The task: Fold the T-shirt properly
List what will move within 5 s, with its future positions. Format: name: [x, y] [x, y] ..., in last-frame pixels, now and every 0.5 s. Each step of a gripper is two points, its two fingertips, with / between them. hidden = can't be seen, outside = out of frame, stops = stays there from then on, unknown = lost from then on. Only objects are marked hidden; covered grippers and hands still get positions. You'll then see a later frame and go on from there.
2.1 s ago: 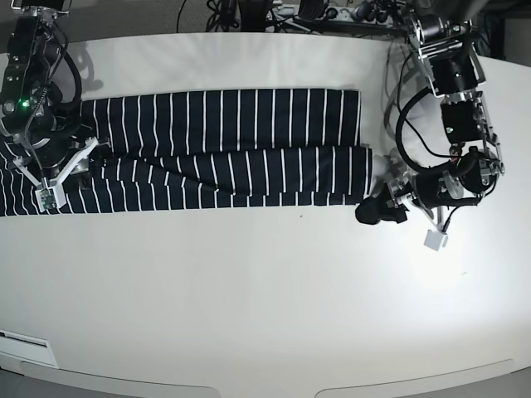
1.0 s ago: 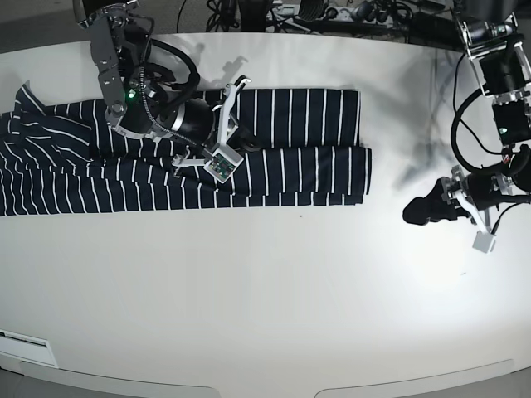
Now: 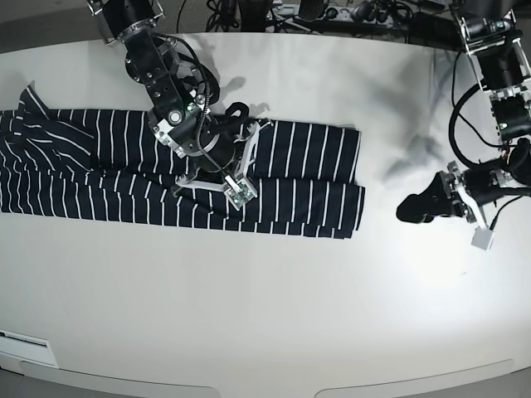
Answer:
navy striped T-shirt: [164, 172] [164, 172] [164, 172] [171, 173] [189, 177] [230, 178] [235, 179] [219, 180] [197, 181] [190, 177] [192, 175]
robot's left gripper: [410, 220]/[399, 217] [406, 209]/[390, 213] [338, 210]/[322, 215] [288, 201]/[286, 201] [337, 211]/[335, 211] [392, 217]/[390, 217] [384, 222]/[383, 222] [314, 225]/[313, 225] [249, 225]/[248, 224] [233, 234]/[227, 225] [224, 228]/[224, 227]
robot's right gripper: [256, 184]/[251, 187] [223, 212]/[207, 221] [161, 221]/[145, 229] [161, 222]/[145, 229] [70, 247]/[69, 247] [69, 203]/[68, 203] [86, 181]/[85, 181] [94, 179]/[93, 179] [95, 177]/[94, 178] [99, 177]/[94, 178] [109, 174]/[103, 176]

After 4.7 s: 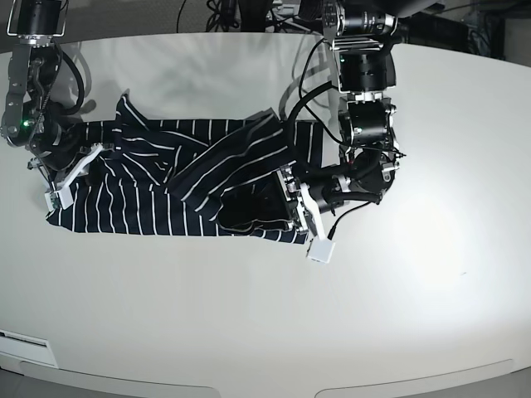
navy striped T-shirt: [191, 175] [192, 175] [209, 176] [226, 176] [239, 176] [238, 176] [178, 182] [169, 189] [162, 195] [170, 184] [179, 174]
robot's left gripper: [225, 232]/[220, 223] [225, 215]/[225, 215] [257, 208]/[257, 208] [298, 197]/[298, 197] [303, 195]/[303, 195] [301, 196]/[300, 196] [319, 214]/[313, 212] [319, 199]/[313, 197] [320, 197]/[313, 194] [319, 197]/[313, 195] [289, 206]/[289, 205]
robot's right gripper: [107, 175]/[101, 177] [110, 178]/[104, 179] [112, 198]/[105, 200] [80, 185]/[63, 183] [120, 168]/[106, 169] [135, 174]/[132, 174] [68, 205]/[64, 205] [95, 254]/[91, 255] [181, 207]/[178, 209] [280, 148]/[262, 182] [205, 258]/[204, 259]

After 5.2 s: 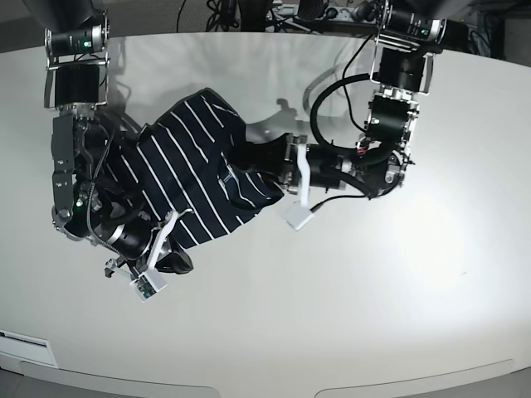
navy striped T-shirt: [183, 170] [173, 168] [173, 164] [202, 182] [202, 182] [196, 182] [204, 181] stops
robot's left gripper: [236, 165]/[235, 165] [189, 121]/[189, 120] [231, 166]/[230, 165] [261, 219]/[261, 218] [308, 209]/[308, 209] [256, 194]/[255, 194] [253, 210]/[252, 210] [262, 230]/[261, 229] [321, 217]/[321, 217] [328, 88]/[328, 87] [370, 5]/[370, 4]
robot's right gripper: [196, 270]/[195, 271] [173, 229]/[173, 230] [137, 190]/[136, 191] [112, 214]/[111, 214] [122, 170]/[121, 171] [141, 145]/[140, 145] [170, 134]/[169, 134] [151, 174]/[150, 175] [115, 146]/[114, 147] [85, 84]/[84, 84] [97, 16]/[96, 17]

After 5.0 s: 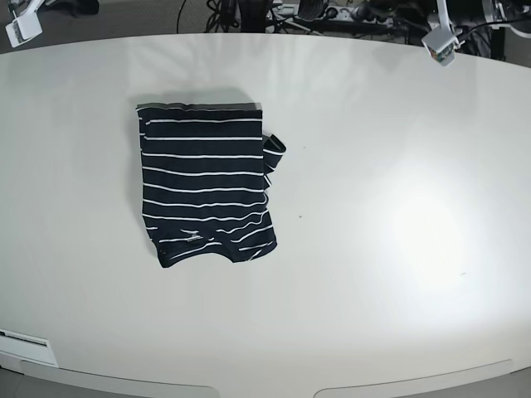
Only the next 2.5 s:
robot's left gripper: [370, 5]/[370, 4] outside outside [380, 8]/[379, 8] [327, 21]/[326, 21] [333, 1]/[332, 1]
robot's right gripper: [97, 16]/[96, 17] outside outside [147, 10]/[146, 10] [173, 11]/[172, 11] outside

